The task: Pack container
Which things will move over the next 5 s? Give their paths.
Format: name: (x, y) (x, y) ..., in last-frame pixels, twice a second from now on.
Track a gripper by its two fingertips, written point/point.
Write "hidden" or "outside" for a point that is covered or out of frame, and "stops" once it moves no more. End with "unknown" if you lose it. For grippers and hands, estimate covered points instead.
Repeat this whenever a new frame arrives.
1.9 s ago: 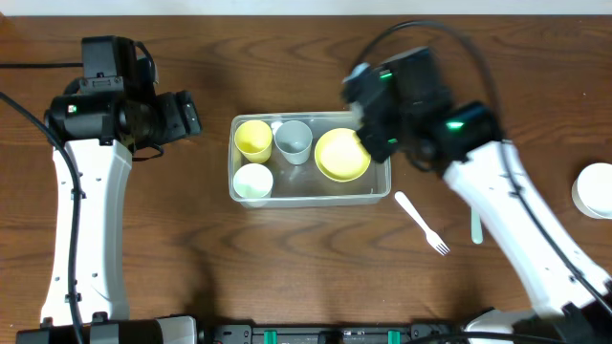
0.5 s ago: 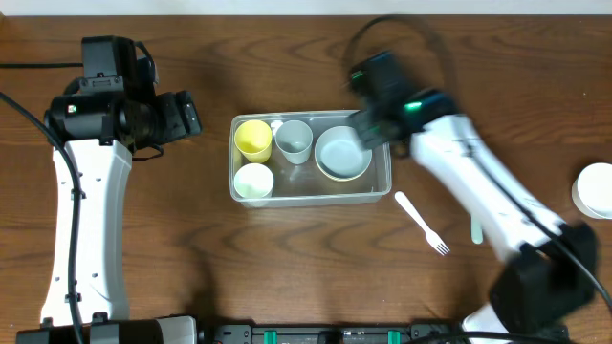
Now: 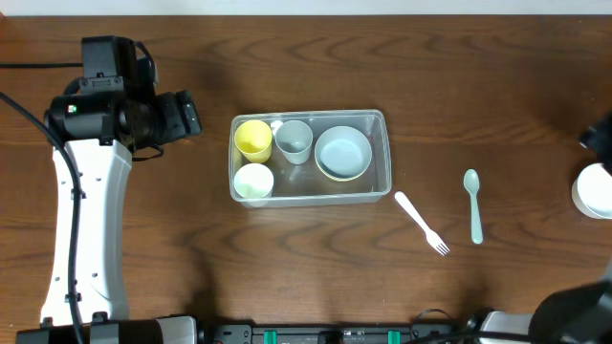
white bowl: (597, 190) (597, 190) (597, 192) (591, 196) (586, 176) hidden hidden hidden hidden (342, 150) (342, 149)
robot's right gripper: (591, 137)/outside (591, 173)/outside (565, 166)/(591, 194) (566, 177)/(576, 186) (576, 169)/(576, 169) (470, 85)/(470, 85) (338, 132)/(338, 132) (334, 149)/(334, 149) (328, 156)/(339, 144) (329, 150)/(336, 142) (362, 125)/(370, 120)

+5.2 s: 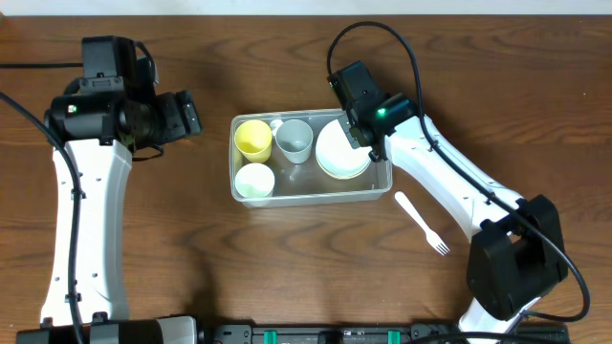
robot's right gripper: (369, 118)/(373, 116) (370, 119)/(370, 119) (363, 125)/(363, 125) (361, 127)/(361, 127) (359, 129)/(367, 125) (369, 131)/(371, 130) (362, 128)/(379, 121) (463, 130)/(504, 137) (454, 182)/(502, 188) (445, 191)/(489, 192) (444, 187)/(479, 188)

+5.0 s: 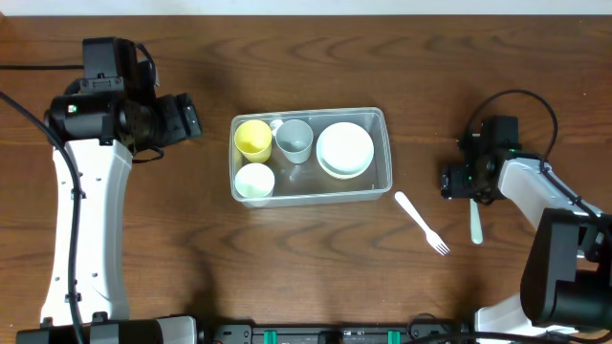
mint green spoon: (473, 205) (473, 205) (470, 206) (468, 206) (466, 206) (465, 205) hidden hidden (312, 198) (313, 194) (314, 191)
robot's right gripper: (444, 187)/(479, 188) (445, 198)/(478, 199) (454, 202)/(471, 203) (457, 202)/(468, 203) (461, 202)/(466, 202) (461, 197)/(465, 197) (400, 107)/(403, 105) (308, 161)/(309, 158) (307, 189)/(308, 183) (305, 200)/(310, 172) (325, 145)/(353, 130)

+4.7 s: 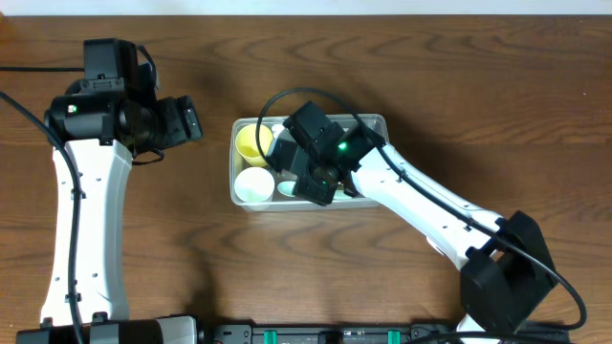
white plastic fork: (422, 224) (422, 224) (422, 224) (422, 224) (422, 224) (422, 224) (421, 224) (418, 224) (417, 223) (417, 223) (429, 204)
robot's right gripper: (302, 195)/(312, 169) (387, 117)/(428, 133) (422, 156)/(436, 202) (408, 189)/(408, 232) (421, 201)/(417, 242) (423, 203)/(418, 243) (419, 212)/(416, 237) (417, 217)/(416, 229) (417, 220)/(416, 224) (416, 221)/(416, 224) (435, 203)/(437, 206)

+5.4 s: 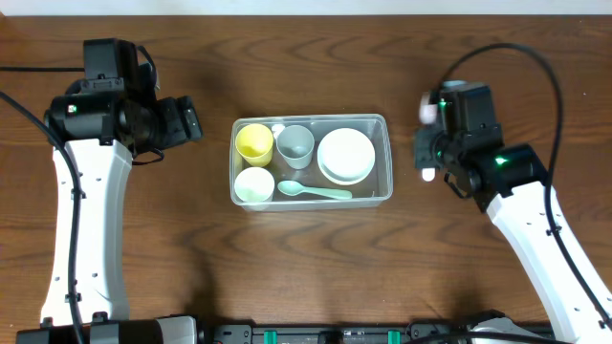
white plastic fork: (427, 139) hidden hidden hidden hidden (321, 183) stops
robot's left gripper: (148, 137)/(195, 124) (148, 137)/(195, 124) (148, 137)/(195, 124) (148, 137)/(195, 124) (148, 137)/(195, 124) (148, 137)/(195, 124) (148, 132)/(195, 121) (173, 116)/(224, 117) (166, 119)/(219, 122) (154, 161)/(211, 164) (156, 186)/(212, 187)
robot's right gripper: (424, 137)/(428, 136) (364, 162)/(366, 159) (341, 147)/(342, 144) (322, 179)/(323, 175) (321, 191)/(323, 169) (301, 167)/(312, 142) (393, 72)/(429, 73) (489, 66)/(522, 79) (484, 105)/(515, 116) (458, 188)/(500, 199) (451, 204)/(499, 217)

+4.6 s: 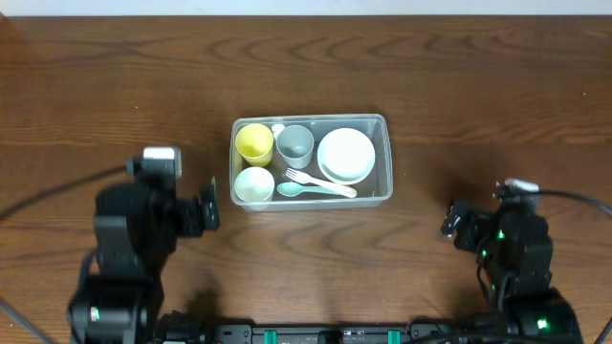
robot's left gripper: (155, 176)/(211, 179) (156, 186)/(212, 187) (156, 186)/(212, 187) (157, 186)/(212, 187) (157, 186)/(212, 187) (157, 186)/(212, 187) (157, 186)/(212, 187) (160, 211)/(214, 211) (161, 198)/(212, 197) stops
robot's right gripper: (453, 196)/(501, 208) (451, 204)/(499, 218) (451, 206)/(498, 220) (440, 193)/(492, 188) (435, 197)/(489, 187) stops

